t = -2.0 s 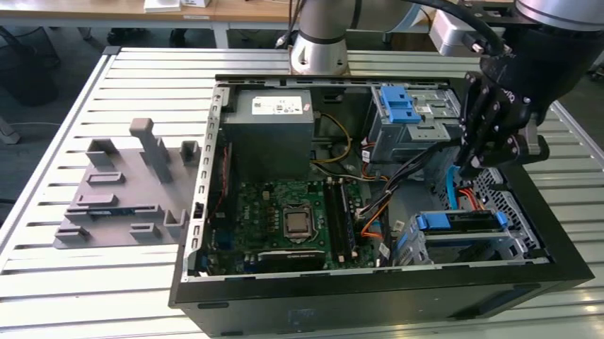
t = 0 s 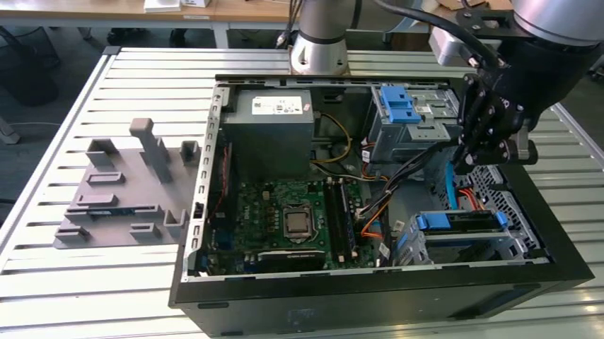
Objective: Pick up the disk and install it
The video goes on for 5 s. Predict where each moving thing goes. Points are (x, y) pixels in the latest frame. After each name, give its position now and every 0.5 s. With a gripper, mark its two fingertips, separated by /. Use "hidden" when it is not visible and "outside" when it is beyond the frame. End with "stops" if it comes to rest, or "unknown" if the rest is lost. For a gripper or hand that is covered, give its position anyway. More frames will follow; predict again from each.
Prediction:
black two-finger gripper: (455, 169)/(462, 173) (456, 175)/(462, 180) (455, 182)/(462, 186) (454, 188)/(461, 192) (455, 193)/(461, 198) (456, 198)/(462, 203) (456, 202)/(462, 207) (456, 205)/(462, 210) (457, 207)/(463, 211) stops

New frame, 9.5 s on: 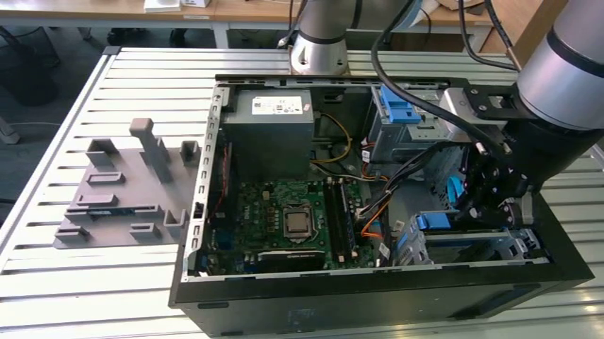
black two-finger gripper: (456, 216)/(462, 220) (458, 213)/(464, 217) (462, 209)/(467, 214) (463, 206)/(469, 211) (461, 207)/(467, 212) (460, 207)/(466, 212) (460, 208)/(466, 212) (460, 208)/(465, 213) (460, 208)/(466, 212) (462, 206)/(468, 210) (464, 203)/(470, 208)

